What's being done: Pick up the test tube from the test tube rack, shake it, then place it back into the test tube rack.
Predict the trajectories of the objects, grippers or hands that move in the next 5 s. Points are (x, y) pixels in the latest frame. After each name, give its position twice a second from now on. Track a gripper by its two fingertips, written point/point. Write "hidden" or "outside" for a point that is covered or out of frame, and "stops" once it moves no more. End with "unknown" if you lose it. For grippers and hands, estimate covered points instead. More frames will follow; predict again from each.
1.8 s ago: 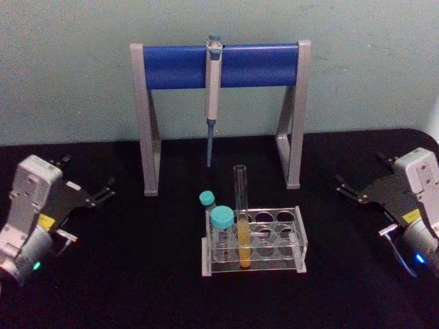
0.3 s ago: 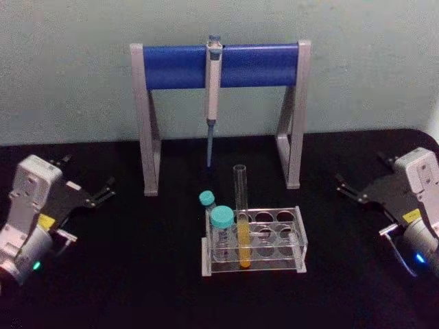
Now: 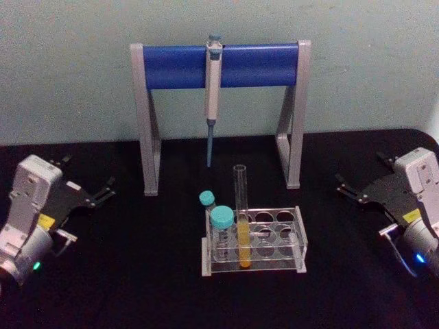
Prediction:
robot's right gripper: (340, 176)/(380, 154) (340, 176)/(380, 154) (342, 176)/(381, 154) (334, 196)/(373, 173) (297, 215)/(333, 190) (255, 217)/(285, 189) (240, 202)/(270, 178) (230, 200)/(259, 176) (228, 203)/(257, 178) (229, 203)/(257, 178) (234, 197)/(251, 182)

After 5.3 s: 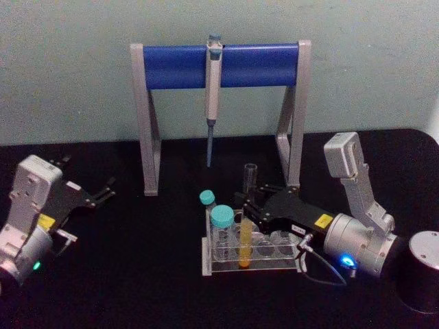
glass test tube with yellow liquid: (248, 215) (248, 214) (248, 209) (252, 189) (258, 164) (264, 141) (271, 137) (281, 151) (259, 143) (274, 132) (284, 149)
robot's right gripper: (239, 193)/(248, 185) (240, 193)/(247, 186) (239, 187)/(246, 180) (239, 189)/(246, 181) (246, 159)/(254, 151) (258, 120)/(267, 114) (266, 113)/(275, 107) (275, 135)/(284, 129) (250, 120)/(259, 113) (270, 108)/(280, 102) (278, 134)/(287, 128)

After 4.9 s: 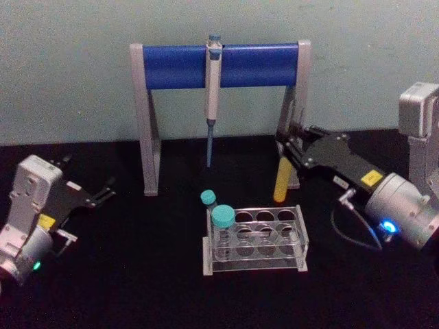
glass test tube with yellow liquid: (288, 151) (261, 135) (275, 139) (288, 143) (280, 146) (267, 148) (267, 144) (267, 144) (265, 152) (259, 176) (254, 191)
robot's right gripper: (283, 130)/(292, 124) (256, 114)/(265, 108) (262, 115)/(271, 109) (280, 119)/(289, 114) (278, 151)/(287, 145) (250, 138)/(259, 132) (262, 123)/(271, 118) (263, 123)/(272, 118) (260, 129)/(269, 123) (252, 161)/(260, 153) (247, 172)/(254, 164)

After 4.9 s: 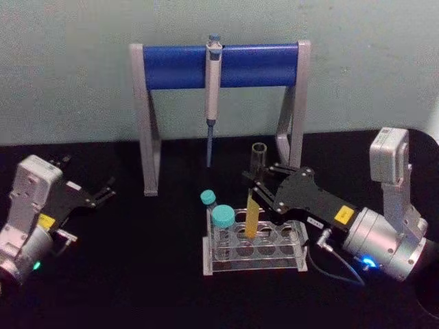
glass test tube with yellow liquid: (254, 191) (252, 191) (248, 196) (245, 205) (245, 210) (245, 214) stops
robot's right gripper: (247, 172)/(255, 164) (245, 171)/(253, 163) (241, 177)/(248, 169) (237, 187)/(245, 179) (236, 194)/(244, 187) (236, 198)/(244, 191) (237, 198)/(244, 191) (229, 203)/(248, 186) (225, 209)/(254, 181) (227, 196)/(258, 167) (280, 140)/(320, 114)

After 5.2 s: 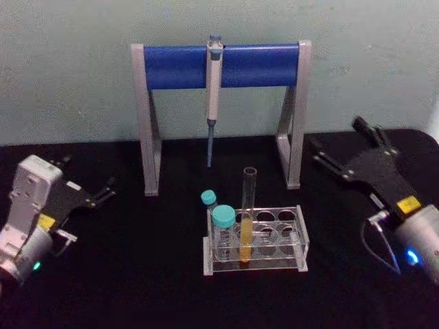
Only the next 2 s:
robot's right gripper: (316, 140)/(360, 120) (328, 208)/(369, 195) (320, 229)/(360, 215) stops

